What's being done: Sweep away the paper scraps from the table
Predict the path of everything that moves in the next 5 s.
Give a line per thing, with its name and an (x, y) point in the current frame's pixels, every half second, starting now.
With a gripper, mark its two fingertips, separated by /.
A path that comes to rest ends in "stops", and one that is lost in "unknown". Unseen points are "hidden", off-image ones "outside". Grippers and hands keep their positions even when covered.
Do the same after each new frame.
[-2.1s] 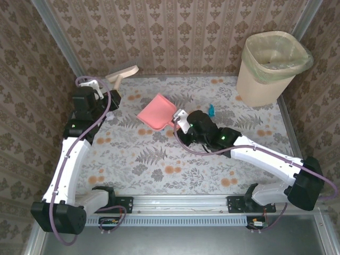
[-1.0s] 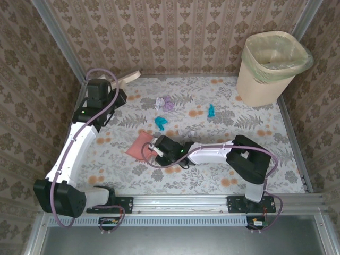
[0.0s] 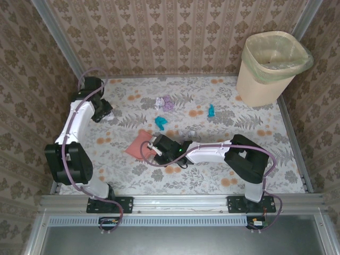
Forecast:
beige hand brush: hidden hidden hidden (147, 129) (144, 129) (147, 133) (147, 121) (139, 90) (152, 72) (143, 75) (136, 77)
pink dustpan: (141, 146) (141, 145) (142, 145) (142, 145) (142, 145) (142, 145) (143, 144) (142, 143) (147, 139) (146, 128) (152, 114)
crumpled white paper scrap: (108, 115) hidden hidden hidden (142, 142) hidden (144, 147) (141, 146) (146, 143) (145, 133) (150, 120)
robot's left gripper: (101, 116)/(105, 113) (119, 131)/(123, 129) (130, 140)/(134, 138) (135, 140)/(139, 138) (131, 140)/(135, 138) (134, 147)/(137, 145) (135, 142)/(137, 140) (129, 107)/(132, 105) (142, 88)/(145, 85) (126, 91)/(129, 89) (125, 90)/(128, 88)
robot's right gripper: (158, 157)/(160, 154) (158, 157)/(160, 154) (158, 157)/(160, 154) (158, 156)/(161, 153) (158, 156)/(161, 153) (158, 156)/(161, 153) (158, 156)/(161, 153) (158, 155)/(161, 152) (161, 152)/(164, 149) (164, 147)/(168, 144) (161, 134)/(164, 132)

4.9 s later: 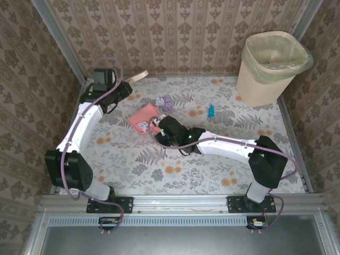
beige hand brush: (135, 78) (138, 72) (147, 71) (148, 70) (146, 73) (143, 75) stops
pink dustpan: (146, 119) (176, 92) (230, 58) (254, 45) (262, 30) (274, 30) (278, 28) (279, 26) (249, 50) (211, 81) (184, 119)
crumpled white paper scrap: (144, 126) (175, 95) (229, 60) (259, 47) (268, 34) hidden hidden hidden hidden hidden hidden
robot's left gripper: (125, 91)/(129, 89) (128, 86)/(132, 84) (137, 85)/(140, 83) (138, 84)/(141, 82) (136, 86)/(140, 84) (132, 87)/(136, 86) stops
robot's right gripper: (159, 135)/(162, 133) (183, 111)/(187, 110) (228, 79)/(234, 80) (250, 63)/(254, 66) (258, 43)/(259, 47) (267, 46)/(266, 51) (273, 38)/(270, 43) (273, 39)/(270, 44) (266, 43)/(264, 48) (213, 77)/(215, 80) (197, 134)/(201, 133)

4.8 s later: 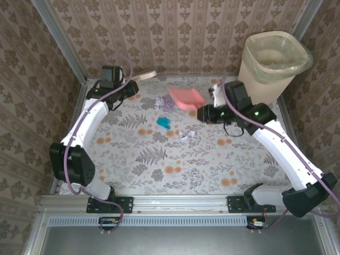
beige hand brush: (142, 76) (146, 75) (148, 73) (150, 75) (154, 99) (158, 116) (164, 120) (162, 125) (163, 123) (167, 128) (170, 136)
pink dustpan: (188, 99) (177, 149) (176, 153) (174, 155) (172, 153) (172, 152) (173, 152) (173, 152) (174, 152) stops
large teal paper scrap: (164, 123) (164, 123) (164, 123) (164, 123) (164, 123) (164, 122) (166, 120) (165, 129) (165, 130) (169, 137) (173, 146)
robot's left gripper: (132, 89)/(135, 87) (134, 88)/(138, 87) (141, 90)/(144, 88) (142, 90)/(146, 88) (140, 120)/(144, 119) (148, 127)/(152, 127) (152, 127)/(156, 127) (147, 134)/(152, 134) (147, 130)/(152, 129) (153, 137)/(157, 137) (153, 150)/(157, 151)
robot's right gripper: (197, 114)/(201, 114) (192, 160)/(196, 158) (189, 170)/(192, 167) (187, 170)/(191, 167) (186, 169)/(189, 166) (186, 168)/(189, 166) (187, 168)/(190, 166) (187, 168)/(190, 165) (188, 168)/(191, 165) stops

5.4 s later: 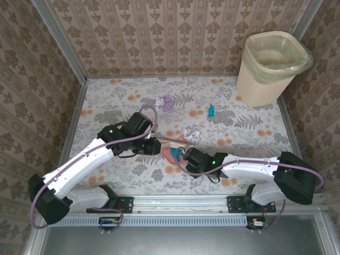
beige hand brush: (173, 143) (162, 117) (156, 90) (163, 85) (169, 83) (167, 83) (161, 82) (159, 83) stops
pink dustpan: (177, 151) (177, 151) (178, 150) (180, 148) (181, 143) (184, 128) (201, 101) (233, 58) (254, 33) (267, 30) (272, 29)
large teal paper scrap: (177, 154) (177, 152) (178, 151) (180, 149) (180, 145) (186, 130) (204, 104) (238, 63) (260, 40) (270, 38) hidden
robot's left gripper: (155, 149)/(159, 150) (141, 138)/(145, 137) (144, 96)/(149, 95) (151, 91)/(155, 89) (157, 96)/(160, 95) (156, 95)/(160, 94) (149, 94)/(152, 93) (146, 95)/(149, 93) stops
robot's right gripper: (190, 167)/(193, 165) (191, 167)/(194, 165) (191, 167)/(194, 165) (193, 165)/(197, 162) (193, 162)/(196, 160) (190, 153)/(194, 151) (204, 123)/(209, 123) (232, 79)/(236, 81) (250, 50)/(252, 53) (259, 49)/(259, 54) (264, 42)/(263, 47)

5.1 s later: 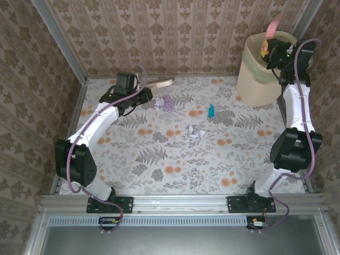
beige hand brush: (159, 84) (159, 84) (159, 84) (157, 84) (158, 83) (167, 83) (177, 94) (188, 104) (189, 119) (189, 129) (184, 126)
pink dustpan: (273, 29) (253, 32) (232, 36) (219, 73) (212, 121) (203, 152) (201, 152) stops
twisted white paper scrap: (197, 132) (197, 132) (197, 132) (197, 132) (197, 132) (197, 132) (197, 132) (197, 132) (197, 132) (198, 135) (198, 141)
robot's left gripper: (146, 96)/(150, 95) (147, 96)/(150, 95) (147, 96)/(150, 95) (145, 97)/(148, 96) (146, 96)/(150, 94) (154, 95)/(157, 95) (162, 99)/(165, 99) (172, 108)/(176, 108) (173, 119)/(178, 120) (174, 130)/(179, 131) (171, 145)/(175, 147)
robot's right gripper: (265, 42)/(263, 47) (266, 43)/(264, 48) (229, 54)/(229, 58) (215, 97)/(218, 100) (217, 137)/(222, 138) (213, 164)/(218, 163) (210, 170)/(214, 169) stops

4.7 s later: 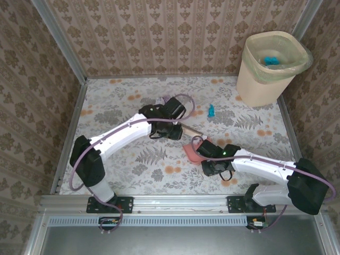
beige hand brush: (190, 132) (180, 123) (170, 114) (164, 98) (171, 77) (173, 85) (171, 86) (169, 86) (169, 86) (172, 88) (173, 92)
pink dustpan: (199, 151) (199, 151) (199, 151) (200, 150) (204, 147) (206, 138) (207, 119) (218, 85) (245, 35) (273, 28) (262, 33)
twisted white paper scrap: (199, 137) (198, 143) (196, 149) (196, 153) (199, 150) (201, 140) (201, 121) (212, 88) (242, 37) (276, 30) hidden
robot's left gripper: (174, 135)/(178, 136) (170, 148)/(174, 149) (166, 143)/(170, 145) (149, 112)/(153, 111) (161, 91)/(165, 90) (160, 98)/(164, 97) (157, 100)/(160, 99) (155, 100)/(159, 99) (155, 99)/(159, 98) (158, 100)/(161, 100) (160, 103)/(163, 102)
robot's right gripper: (207, 169)/(211, 168) (207, 169)/(212, 168) (207, 169)/(212, 168) (208, 168)/(212, 167) (211, 166)/(215, 165) (214, 161)/(219, 160) (210, 143)/(215, 142) (214, 109)/(220, 110) (239, 59)/(244, 61) (262, 46)/(264, 51) (257, 45)/(257, 49)

